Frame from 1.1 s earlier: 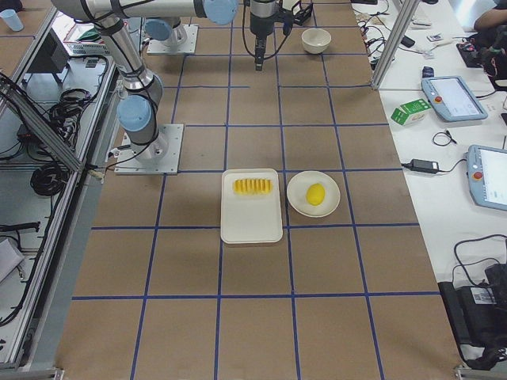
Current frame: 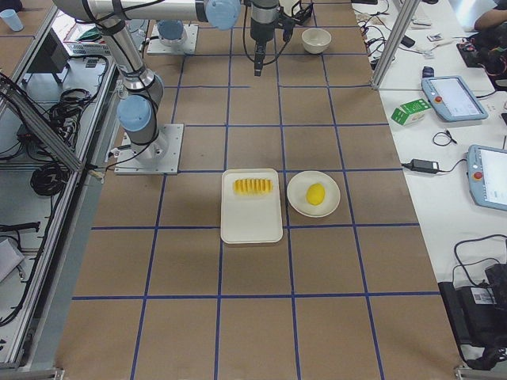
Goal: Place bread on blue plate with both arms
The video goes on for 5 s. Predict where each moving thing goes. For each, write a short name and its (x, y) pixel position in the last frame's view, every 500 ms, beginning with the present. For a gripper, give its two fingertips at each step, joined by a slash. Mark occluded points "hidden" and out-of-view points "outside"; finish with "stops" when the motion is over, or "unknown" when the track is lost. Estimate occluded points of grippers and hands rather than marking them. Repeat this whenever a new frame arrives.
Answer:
yellow ridged bread: (253, 186) (253, 186) (253, 186) (253, 186) (253, 186) (252, 185) (251, 184) (251, 183) (254, 170) (259, 152) (264, 134)
robot's right gripper: (260, 58)/(258, 74) (257, 92)/(254, 108) (254, 128)/(251, 146) (249, 157)/(248, 176) (253, 173)/(252, 192) (254, 177)/(253, 196) (256, 182)/(255, 198) (253, 186)/(253, 189) (257, 173)/(257, 176) (265, 155)/(265, 158) (267, 135)/(267, 138)

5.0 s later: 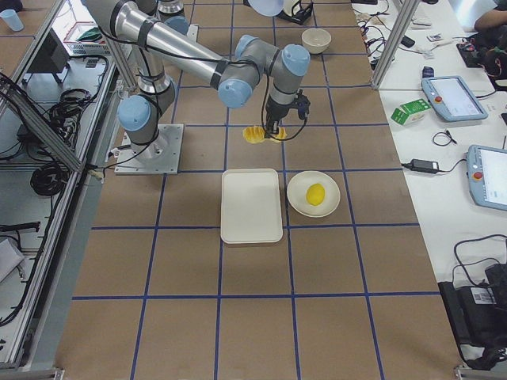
yellow ridged bread: (265, 134) (269, 113) (272, 95) (273, 84) (275, 77) (276, 76) (270, 78) (266, 80) stops
blue plate: (266, 3) (267, 40) (268, 70) (270, 83) stops
robot's left gripper: outside (273, 26)/(273, 26) (269, 59)/(269, 59) (273, 57)/(275, 61) (278, 18)/(280, 27) outside outside stops
robot's right gripper: (267, 135)/(267, 137) (271, 116)/(271, 118) (274, 95)/(274, 97) (275, 86)/(275, 88) (277, 79)/(277, 80) (277, 77)/(277, 78) (271, 78)/(272, 80) (266, 78)/(267, 85) (272, 69)/(272, 81) (278, 65)/(276, 79) (280, 68)/(275, 83)

